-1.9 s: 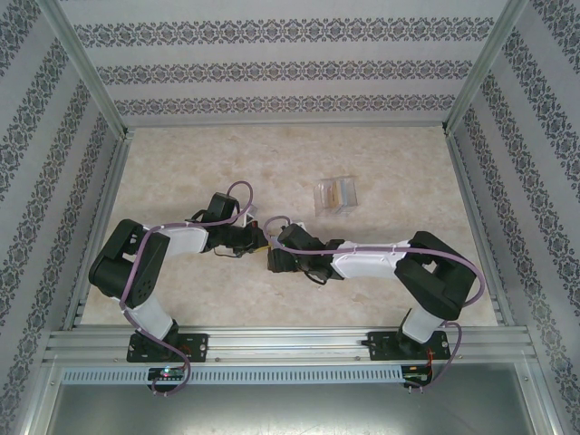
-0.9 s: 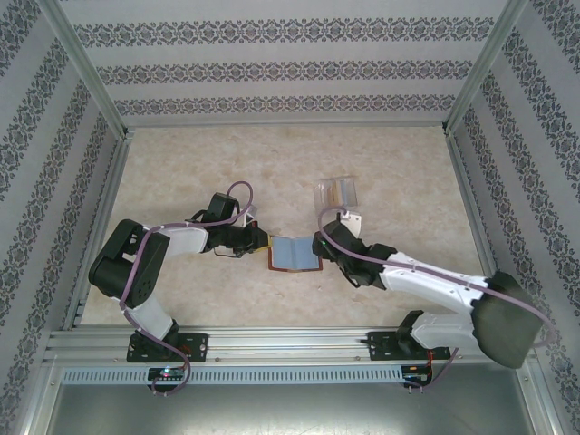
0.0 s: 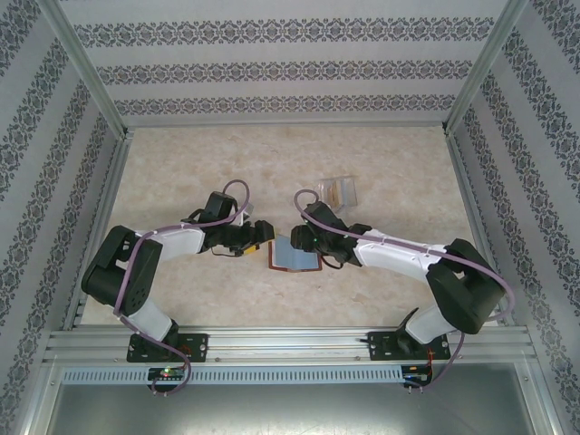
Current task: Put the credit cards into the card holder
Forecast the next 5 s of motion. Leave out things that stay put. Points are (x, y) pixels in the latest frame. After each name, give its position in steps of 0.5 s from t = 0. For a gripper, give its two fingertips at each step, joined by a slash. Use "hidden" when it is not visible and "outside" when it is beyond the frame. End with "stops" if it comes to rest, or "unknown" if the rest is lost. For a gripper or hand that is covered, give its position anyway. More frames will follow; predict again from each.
gold credit card: (334, 194) (334, 194) (334, 194) hidden (335, 196) (335, 197) (343, 195) stops
robot's left gripper: (260, 246)/(275, 238) (248, 238)/(266, 228) (234, 233)/(254, 221) (238, 236)/(262, 228) (244, 240)/(270, 234) (253, 246)/(280, 244) stops
robot's right gripper: (296, 237)/(309, 238) (277, 250)/(295, 250) (284, 231)/(305, 231) (339, 184)/(364, 186) (334, 186)/(358, 187) (335, 193)/(356, 190) (344, 191)/(357, 188) (348, 189)/(353, 188) stops

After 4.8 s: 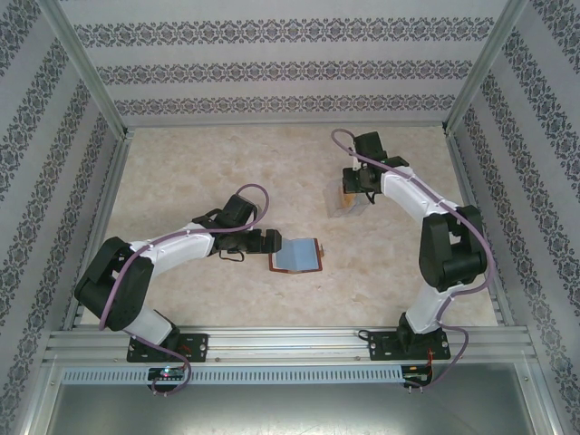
clear plastic card box: (346, 197) (345, 198) (345, 198) (346, 198) (347, 198) (351, 198) (353, 197) (356, 196) stops
gold credit card: (347, 195) (345, 196) (345, 196) (346, 196) (347, 196) hidden hidden hidden hidden hidden (293, 254)
robot's right gripper: (353, 183)/(353, 183) (345, 188)/(353, 188) (344, 194)/(364, 190) (346, 197)/(367, 191) (349, 196)/(368, 191) (354, 193)/(368, 189) (359, 190)/(366, 188) (360, 186)/(362, 185) (355, 188)/(356, 188) (311, 243)/(311, 243) (302, 254)/(302, 254)

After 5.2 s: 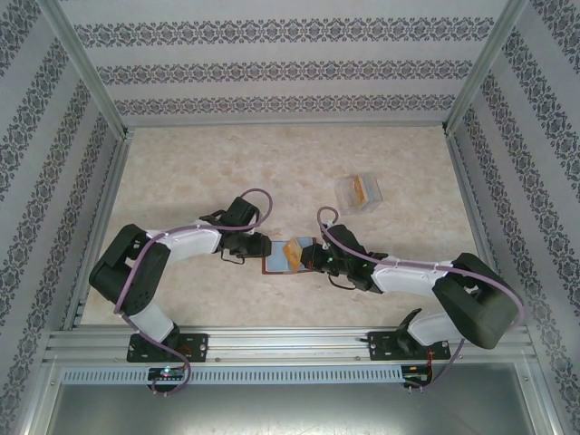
gold credit card: (293, 254) (292, 254) (291, 255) (288, 256) (288, 257) (287, 256) (284, 255) (281, 255) (279, 255) stops
robot's right gripper: (301, 256)/(302, 256) (303, 258)/(304, 259) (298, 260)/(299, 261) (297, 259)/(297, 259) (294, 259)/(299, 262) (297, 260)/(300, 261) (294, 259)/(295, 259) (287, 260)/(288, 260) (282, 258)/(292, 262) stops

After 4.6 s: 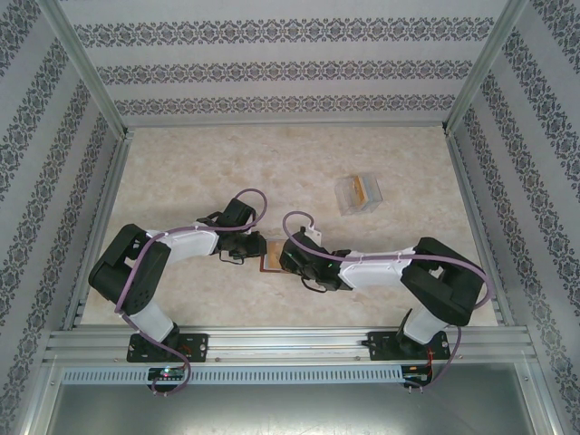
robot's right gripper: (285, 256)/(289, 258) (283, 258)/(288, 260) (283, 259)/(287, 260) (290, 250)/(303, 254) (299, 258)/(312, 262) (300, 259)/(309, 262) (299, 258)/(309, 261) (301, 258)/(312, 261) (302, 259)/(313, 263) (304, 259)/(317, 263) (306, 258)/(322, 263)

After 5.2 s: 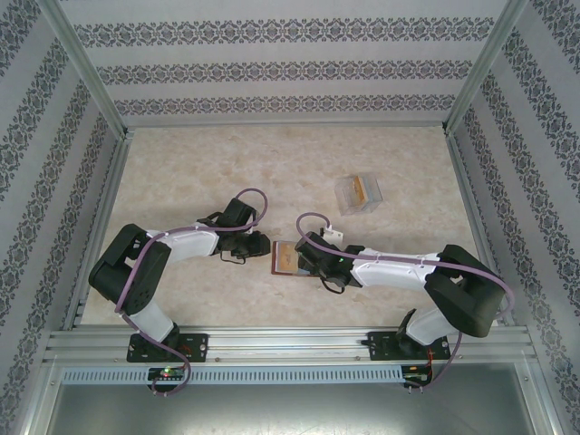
robot's right gripper: (307, 258)/(323, 263) (307, 258)/(321, 262) (306, 257)/(322, 263) (306, 260)/(322, 266) (307, 261)/(319, 265) (303, 258)/(314, 262) (300, 256)/(311, 260) (292, 250)/(301, 253) (280, 251)/(290, 254) (269, 241)/(279, 243) (347, 179)/(379, 184)

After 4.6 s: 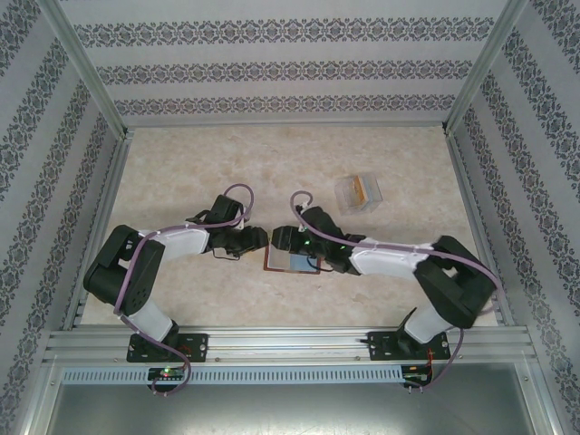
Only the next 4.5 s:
clear plastic card box: (359, 193) (359, 193) (362, 193) (365, 193) (370, 193) (375, 191) stops
gold credit card: (359, 190) (359, 190) (362, 191) (366, 191) (371, 191) (377, 189) (369, 198) (344, 221) (305, 251) (296, 252)
robot's right gripper: (274, 236)/(285, 239) (361, 180)/(394, 185) (357, 190)/(388, 190) (367, 189)/(388, 187) (375, 186)/(384, 186) (380, 183)/(381, 183) (384, 181)/(385, 181) (351, 220)/(351, 220) (312, 252)/(313, 253) (303, 253)/(304, 253)

